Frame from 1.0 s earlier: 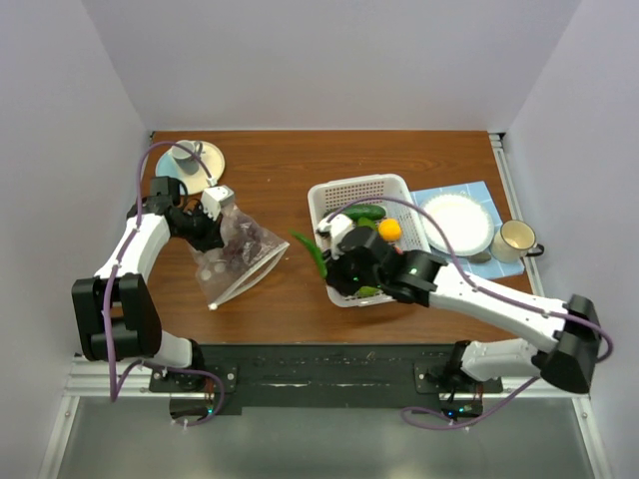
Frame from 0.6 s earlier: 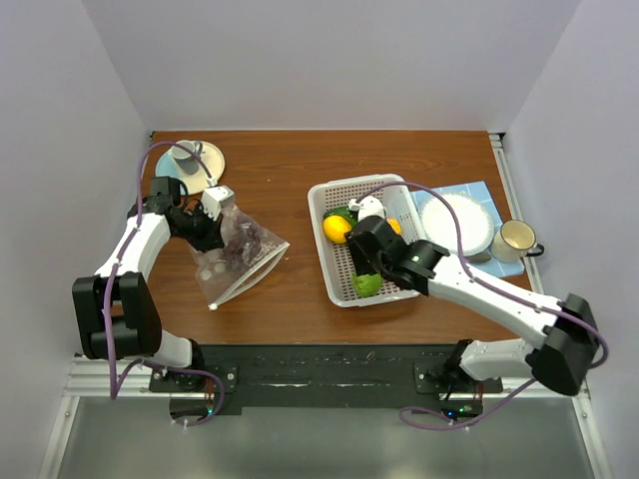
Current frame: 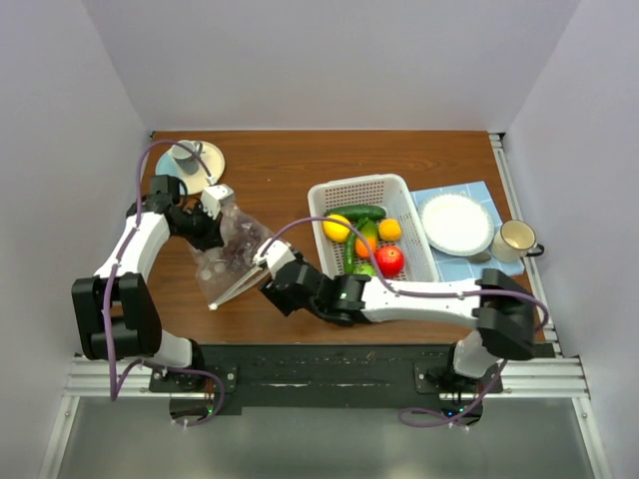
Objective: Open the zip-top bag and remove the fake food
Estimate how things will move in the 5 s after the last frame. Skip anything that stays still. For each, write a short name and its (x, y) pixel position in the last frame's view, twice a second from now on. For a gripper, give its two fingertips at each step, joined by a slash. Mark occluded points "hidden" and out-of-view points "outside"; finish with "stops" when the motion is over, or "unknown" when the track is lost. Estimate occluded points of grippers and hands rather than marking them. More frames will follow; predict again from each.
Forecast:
clear polka-dot zip-top bag: (236, 255) (233, 255) (231, 256) (229, 256) (227, 256) (227, 257) (228, 258) stops
bunch of dark red grapes: (242, 242) (241, 242) (240, 242) hidden hidden hidden hidden hidden hidden hidden (240, 257)
robot's right gripper: (277, 292)/(295, 273) (259, 293)/(273, 276) (239, 285)/(256, 266) (227, 278)/(247, 263) (221, 274)/(233, 267) (239, 270)/(242, 269) (236, 271)/(252, 262) (229, 272)/(245, 264) (229, 260)/(237, 257) (233, 257)/(233, 257) (255, 270)/(255, 270)

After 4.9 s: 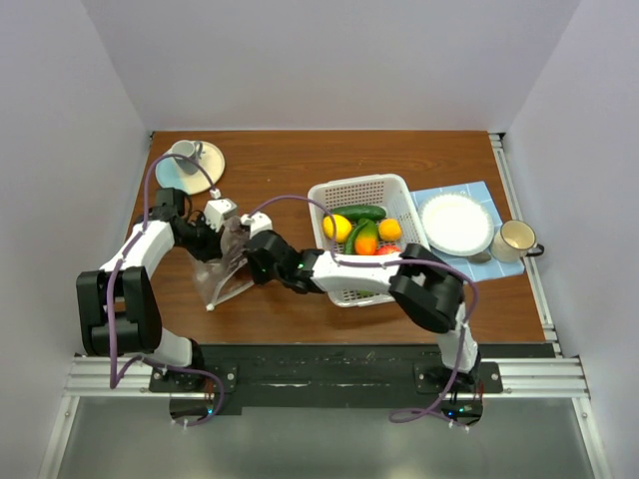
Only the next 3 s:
clear polka-dot zip-top bag: (223, 261) (229, 260) (233, 260) (233, 261) (234, 261) (234, 258) (235, 255)
bunch of dark red grapes: (238, 253) (265, 282) (315, 297) (327, 212) (358, 219) (365, 226) (370, 232)
long green chili pepper: (350, 247) (350, 247) hidden (348, 252) (347, 254) (346, 261) (345, 267)
robot's left gripper: (221, 255)/(221, 255) (221, 255)/(221, 255) (221, 256)/(221, 256) (222, 257)/(222, 257) (222, 258)/(222, 258) (218, 253)/(225, 260) (215, 224)/(232, 241)
robot's right gripper: (250, 269)/(250, 269) (266, 280)/(266, 280) (296, 259)/(296, 259) (345, 185)/(345, 185) (371, 176)/(371, 176) (350, 197)/(377, 193) (362, 194)/(402, 191)

